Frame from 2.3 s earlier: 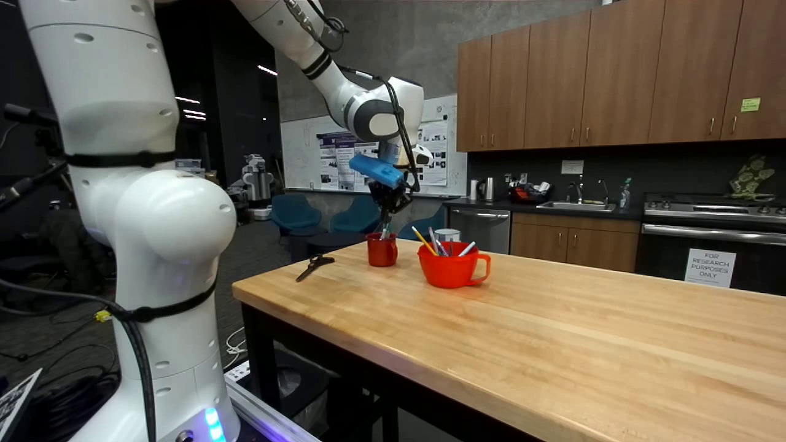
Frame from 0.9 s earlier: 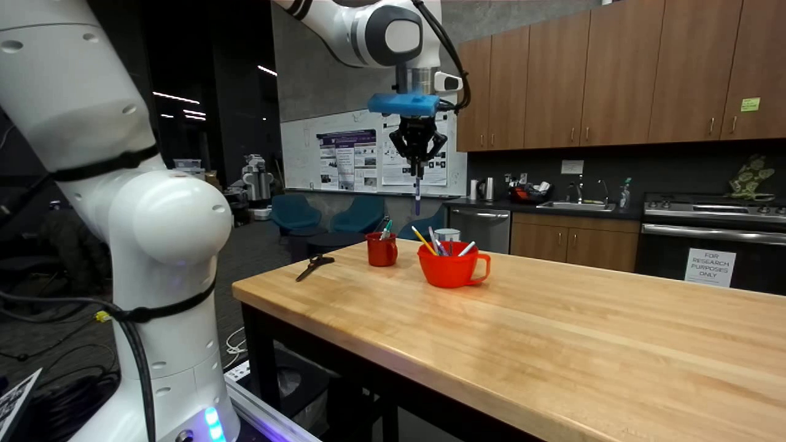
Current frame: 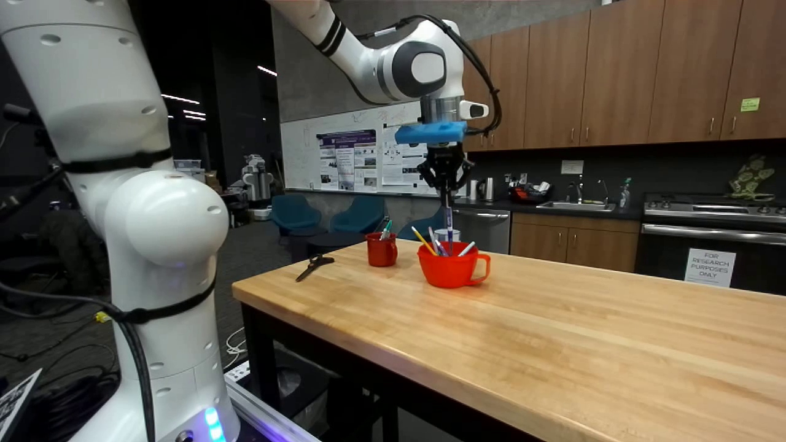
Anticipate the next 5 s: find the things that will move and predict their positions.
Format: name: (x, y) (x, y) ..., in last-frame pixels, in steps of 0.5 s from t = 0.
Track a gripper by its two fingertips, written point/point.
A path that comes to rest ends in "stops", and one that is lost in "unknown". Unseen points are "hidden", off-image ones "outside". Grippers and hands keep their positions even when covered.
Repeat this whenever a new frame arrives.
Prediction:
blue and white pen: (448, 222) (452, 237) (451, 255) stops
gripper: (450, 207)/(445, 206) (454, 222)/(447, 222) (459, 218)/(435, 215) (436, 211)/(403, 205) (422, 218)/(389, 210) (406, 229)/(376, 220) (396, 232)/(366, 225) (391, 239)/(363, 230) (383, 242)/(366, 237) (378, 239)/(375, 239) (385, 234)/(382, 233)

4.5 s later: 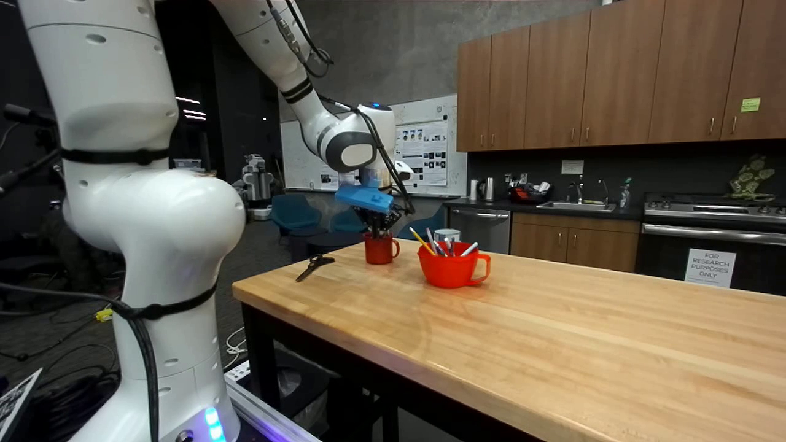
grey marker with black cap: (379, 242) (386, 239) (392, 225) (402, 208) (421, 204) (429, 219) (432, 240) (434, 246) (436, 250) stops
gripper: (378, 240)/(374, 238) (384, 235)/(381, 234) (392, 218)/(389, 218) (398, 200)/(394, 199) (420, 191)/(416, 192) (428, 213)/(423, 213) (436, 228)/(428, 228) (438, 211)/(412, 214) (420, 204)/(387, 208) (403, 212)/(372, 217) (392, 225)/(361, 230)

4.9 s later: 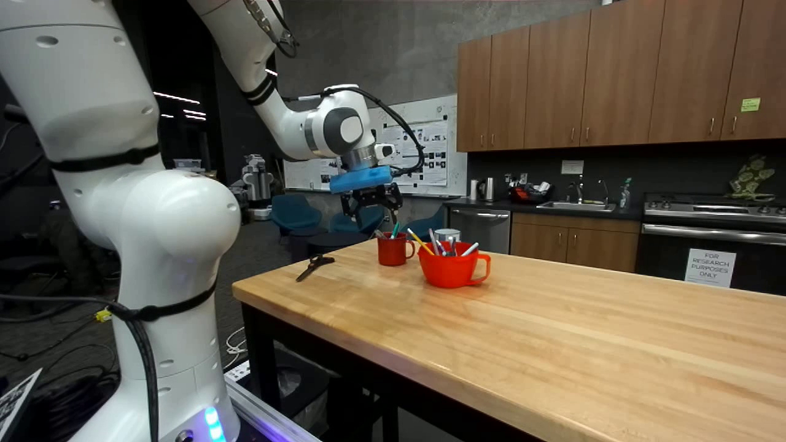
grey marker with dark tip: (388, 244) (388, 244) (388, 244) (388, 244) (388, 232) (393, 211) (413, 192) (426, 212) (431, 232) (440, 250) (445, 255)
gripper: (393, 223)/(362, 228) (389, 229)/(358, 234) (388, 230)/(368, 234) (384, 232)/(378, 234) (385, 225)/(379, 226) (390, 202)/(384, 203) (411, 179)/(404, 181) (427, 194)/(420, 195) (431, 221)/(424, 222) (434, 217)/(415, 219) (415, 205)/(381, 211)

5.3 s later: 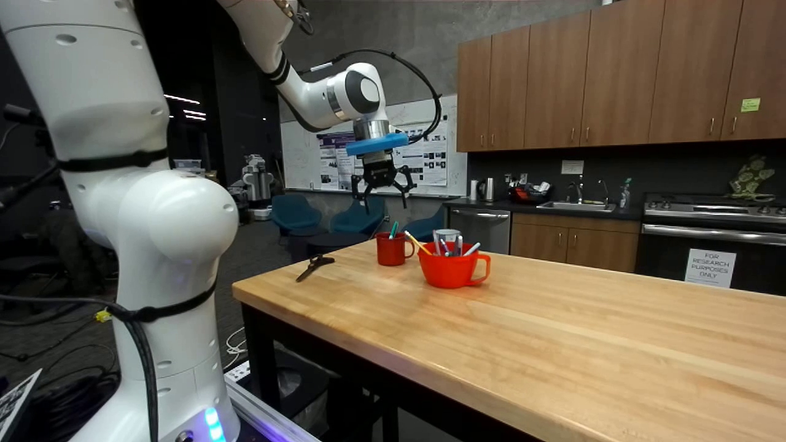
teal marker: (392, 239) (392, 239) (392, 239) (392, 239) (392, 239) (391, 237) (391, 228) (393, 203) (404, 190) (429, 207) (441, 227)
gripper: (403, 209)/(370, 215) (401, 211)/(369, 217) (399, 213)/(369, 218) (398, 223)/(368, 226) (399, 227)/(372, 229) (393, 230)/(382, 231) (391, 222)/(387, 222) (390, 191)/(385, 192) (404, 172)/(399, 173) (429, 193)/(425, 194) (441, 213)/(436, 214)

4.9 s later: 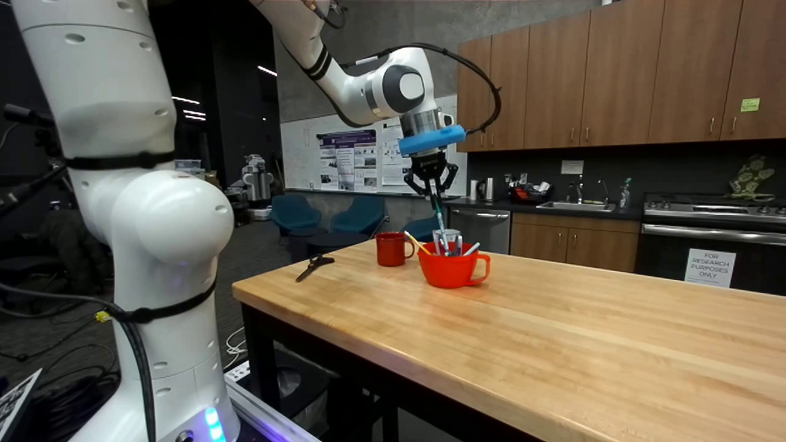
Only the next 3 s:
teal marker: (440, 223) (443, 236) (446, 249) stops
gripper: (440, 208)/(435, 209) (444, 227)/(439, 228) (447, 237)/(440, 238) (454, 227)/(431, 232) (450, 210)/(415, 215) (436, 203)/(399, 206) (421, 198)/(384, 200)

